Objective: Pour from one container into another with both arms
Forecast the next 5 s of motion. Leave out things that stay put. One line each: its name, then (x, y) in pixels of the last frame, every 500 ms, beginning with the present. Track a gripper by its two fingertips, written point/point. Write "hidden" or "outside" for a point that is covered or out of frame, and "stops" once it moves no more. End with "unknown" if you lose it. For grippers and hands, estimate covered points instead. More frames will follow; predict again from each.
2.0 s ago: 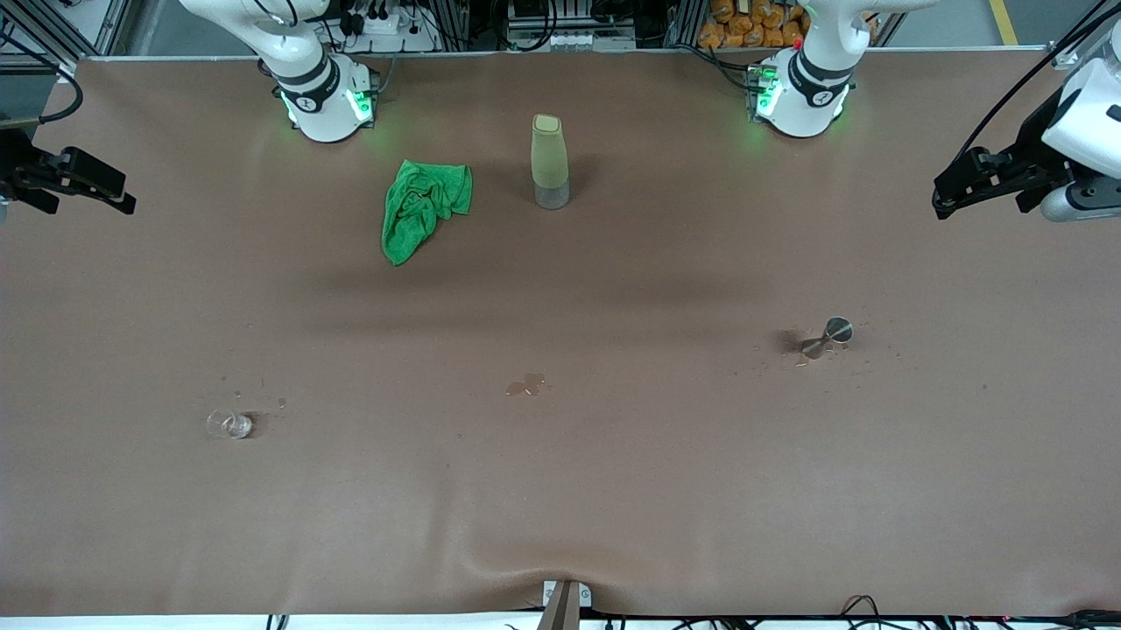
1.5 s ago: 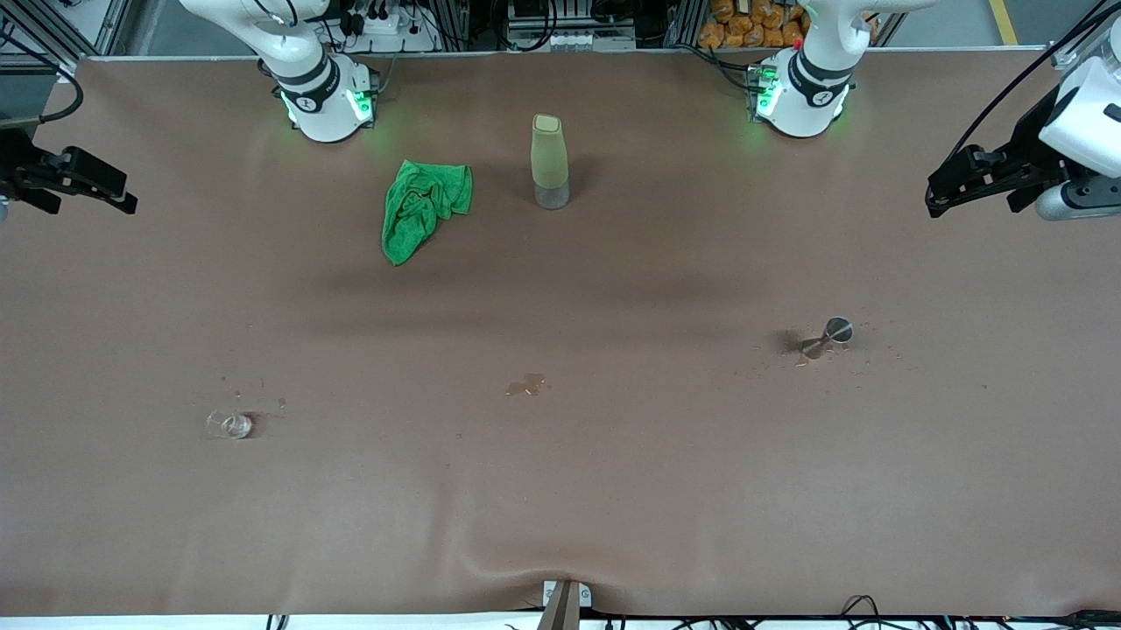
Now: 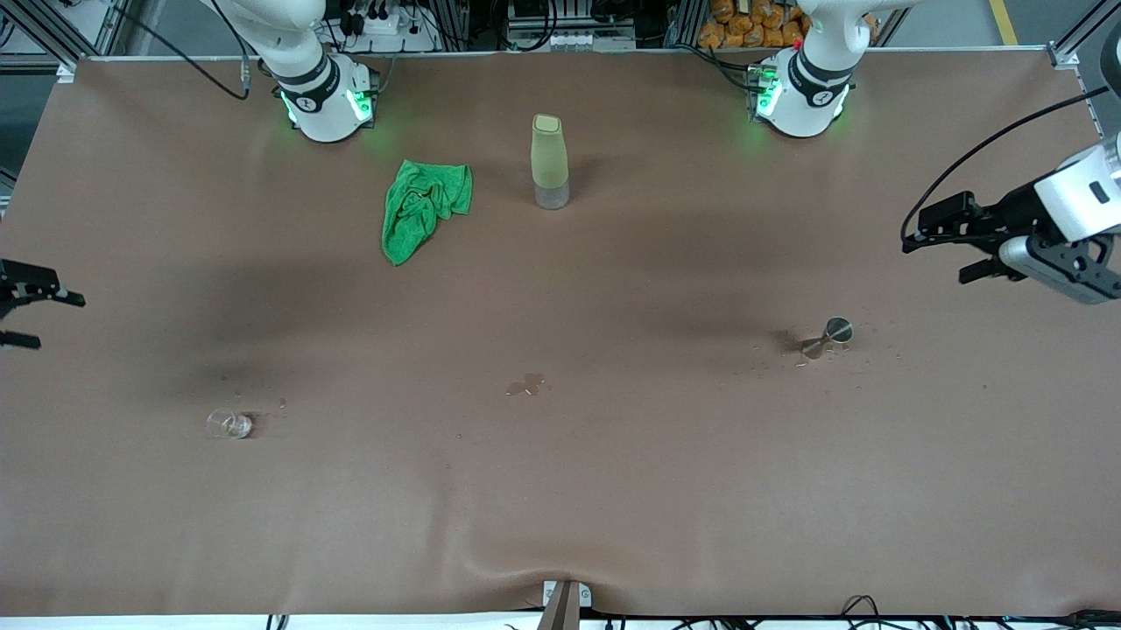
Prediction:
robot's left gripper: (902, 252)/(954, 279) (900, 273)/(925, 316) (891, 273)/(906, 324) (891, 278)/(899, 328) (869, 291)/(875, 338) (840, 308)/(847, 344) (834, 319)/(842, 352) (824, 324)/(831, 352) (816, 328)/(822, 355) (813, 332)/(817, 350) (803, 335)/(805, 345)
robot's right gripper: (40, 342)/(82, 303) (101, 390)/(126, 341) (156, 422)/(180, 376) (182, 426)/(207, 382) (194, 435)/(221, 392) (201, 445)/(230, 403) (211, 454)/(241, 412) (224, 458)/(254, 416) (234, 458)/(260, 420) (248, 449)/(258, 434) (251, 445)/(256, 439)

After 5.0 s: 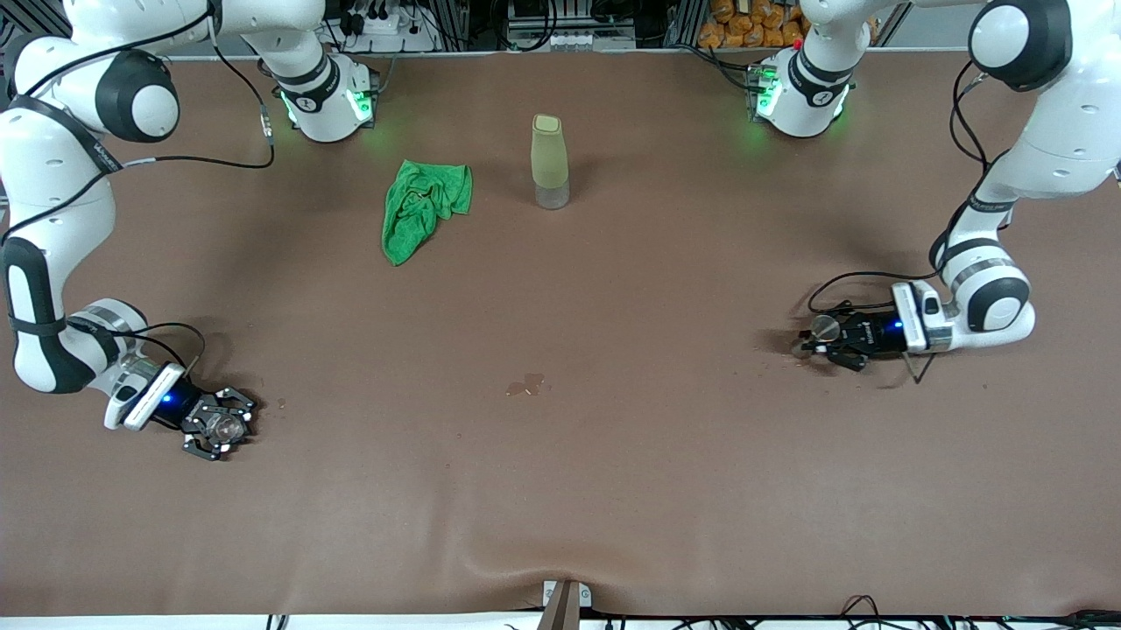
small clear glass: (229, 423) (254, 439) (300, 446) (330, 433) (360, 420) (402, 395) (435, 375) (457, 348) (479, 320) (486, 315) (487, 316)
metal jigger: (816, 336) (740, 350) (643, 363) (589, 378) (536, 394) (521, 398) (511, 396) stops
robot's left gripper: (801, 335)/(803, 345) (721, 346)/(721, 357) (620, 362)/(621, 373) (566, 383)/(568, 394) (526, 397)/(528, 409) (510, 401)/(513, 413) (500, 397)/(503, 409) stops
robot's right gripper: (251, 445)/(256, 439) (279, 457)/(283, 450) (335, 467)/(338, 458) (371, 463)/(373, 453) (405, 428)/(408, 418) (449, 396)/(450, 387) (487, 375)/(489, 365) (525, 342)/(528, 333) (532, 315)/(534, 307) (537, 306)/(539, 299) (536, 307)/(538, 300)

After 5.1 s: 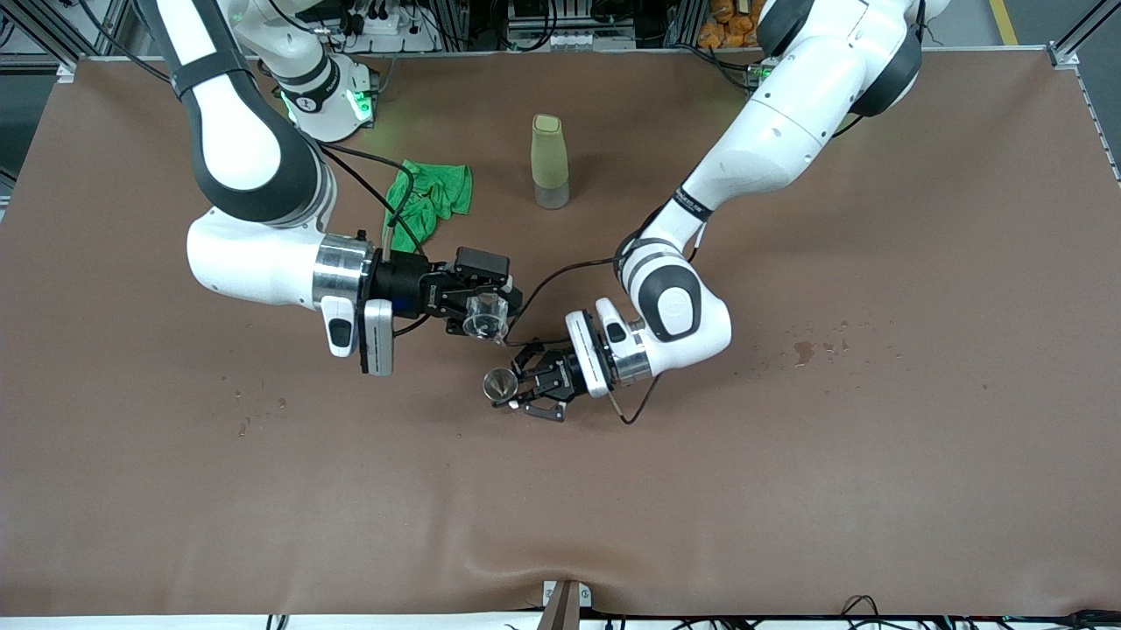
metal jigger: (503, 390) (511, 384) (515, 381) (513, 380) (513, 380) (513, 380) (513, 380) (513, 380) (513, 380) (513, 380) (526, 388)

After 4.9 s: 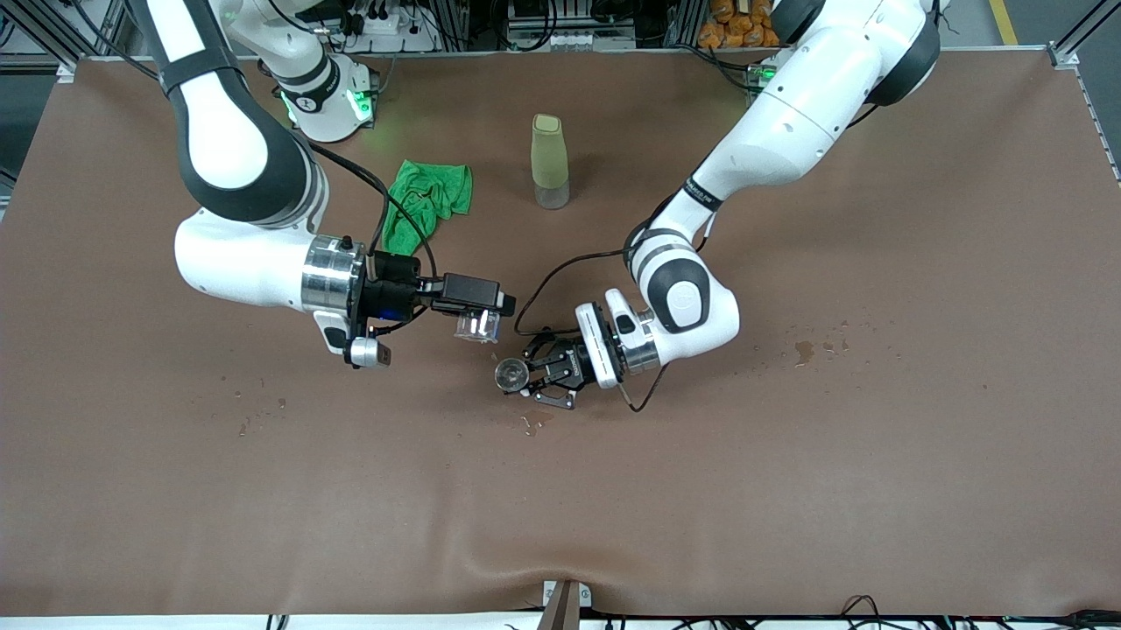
small clear glass: (478, 326) (483, 321) (451, 354) (391, 391) (324, 407) (281, 406) (265, 409) (252, 412) (244, 414) stops
metal jigger: (513, 380) (562, 410) (673, 428) (752, 397) (785, 373) (795, 365) (803, 359) (812, 353) (817, 348) stops
robot's left gripper: (503, 381)/(506, 392) (544, 409)/(548, 421) (654, 428)/(658, 440) (739, 393)/(741, 404) (774, 367)/(775, 378) (781, 361)/(782, 371) (791, 351)/(792, 361) (797, 347)/(797, 357) (803, 346)/(804, 356) (804, 336)/(805, 361) (832, 322)/(832, 367)
robot's right gripper: (530, 309)/(531, 307) (534, 305)/(536, 304) (501, 348)/(503, 342) (433, 396)/(435, 388) (361, 416)/(363, 407) (313, 415)/(316, 407) (281, 425)/(284, 418) (271, 426)/(274, 419) (259, 436)/(274, 406) (240, 445)/(263, 401) (219, 448)/(242, 401)

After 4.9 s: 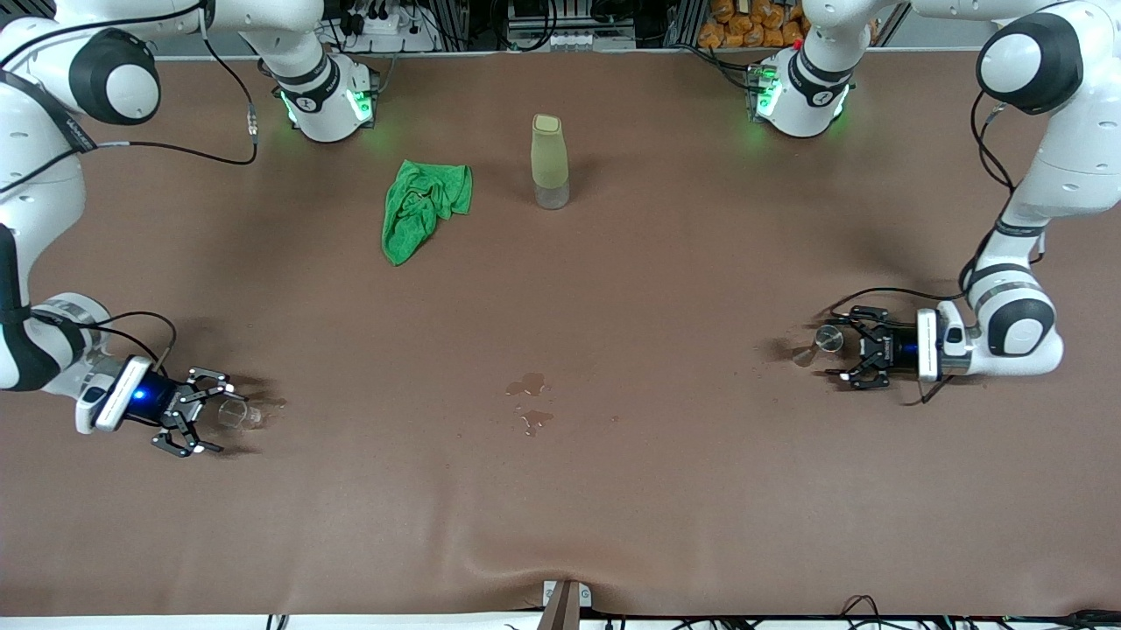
robot's left gripper: (827, 323)/(827, 368) (873, 333)/(874, 379) (909, 349)/(915, 393) (941, 374)/(954, 410) (943, 392)/(971, 419) (963, 385)/(1008, 414) (979, 357)/(1034, 385) (940, 333)/(1011, 347) (960, 278)/(1037, 281) (1015, 244)/(1094, 239) (1031, 205)/(1115, 199)
robot's right gripper: (222, 449)/(245, 402) (195, 447)/(217, 397) (194, 448)/(215, 394) (169, 425)/(198, 368) (158, 370)/(202, 320) (91, 286)/(158, 263) (47, 241)/(120, 236) stops

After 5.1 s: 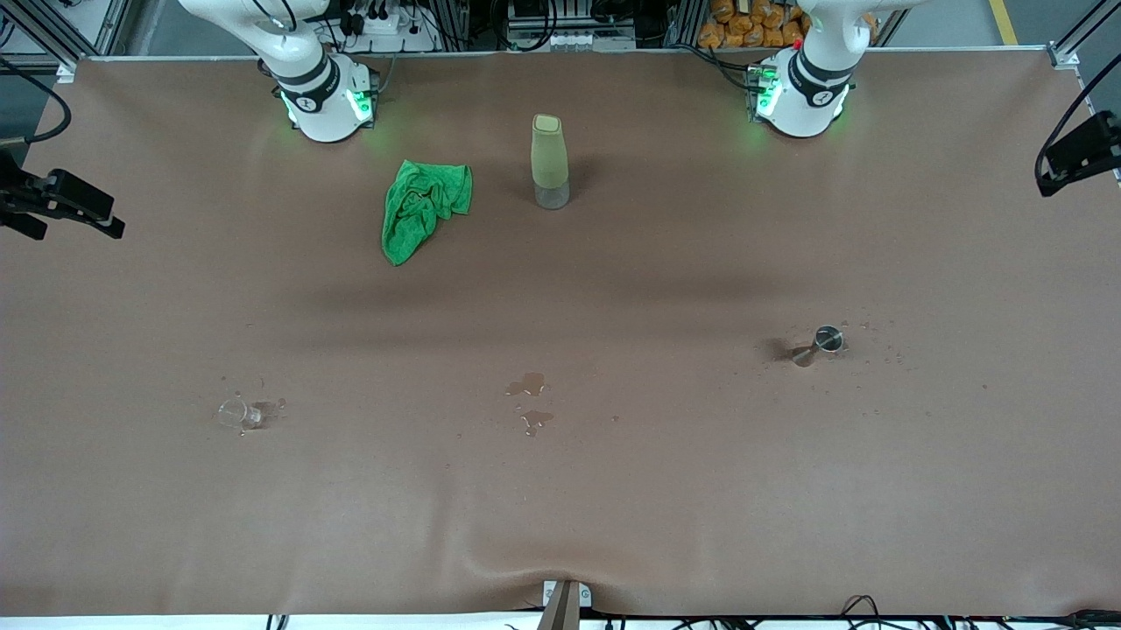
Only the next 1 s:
robot's left gripper: (1037, 197)/outside (1023, 197)/(1105, 190) (1012, 205)/(1090, 193)

